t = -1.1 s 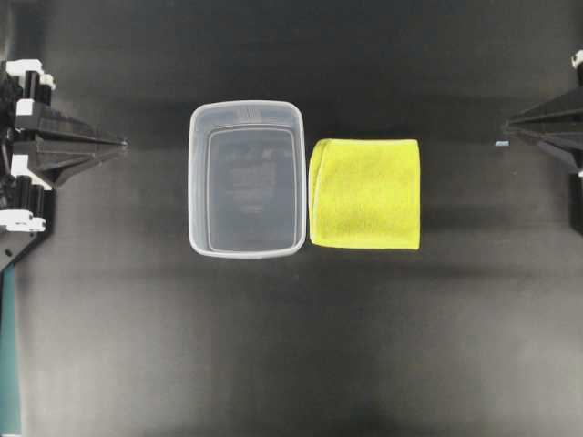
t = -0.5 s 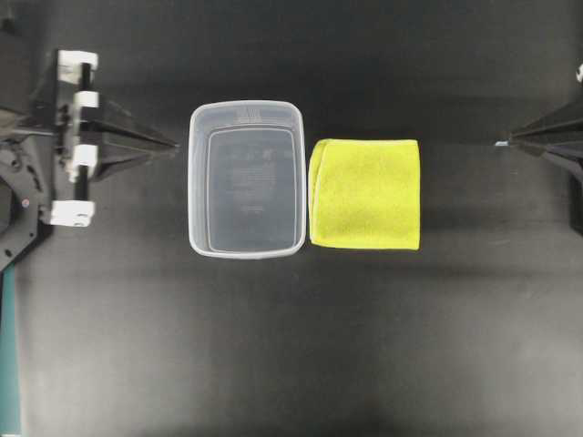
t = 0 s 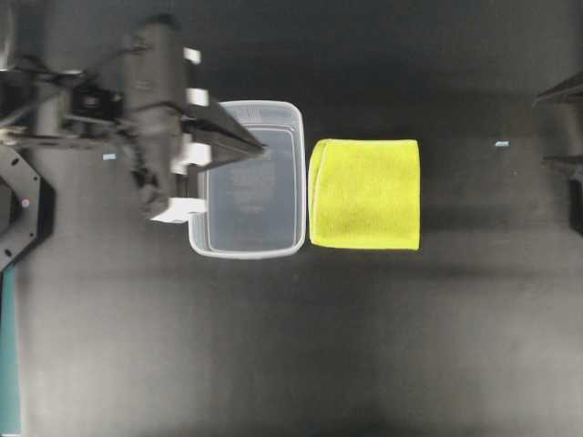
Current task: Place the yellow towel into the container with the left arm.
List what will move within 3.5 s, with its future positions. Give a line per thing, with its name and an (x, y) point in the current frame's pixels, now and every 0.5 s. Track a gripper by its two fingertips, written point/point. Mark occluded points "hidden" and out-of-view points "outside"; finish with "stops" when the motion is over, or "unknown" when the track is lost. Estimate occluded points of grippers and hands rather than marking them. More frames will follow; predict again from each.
yellow towel: (365, 194) (365, 194) (365, 194) (365, 194) (364, 196) (344, 187) (307, 181) (270, 174)
robot's left gripper: (262, 139)/(262, 148) (346, 122)/(346, 192) (389, 150)/(389, 210) (377, 161)/(373, 216) (376, 192)/(374, 206) (373, 155)/(372, 166) (261, 156)/(259, 167) (252, 160)/(251, 171)
robot's right gripper: (549, 165)/(542, 89) (572, 155)/(564, 79) (581, 148)/(573, 70) outside/(581, 64) outside outside outside outside

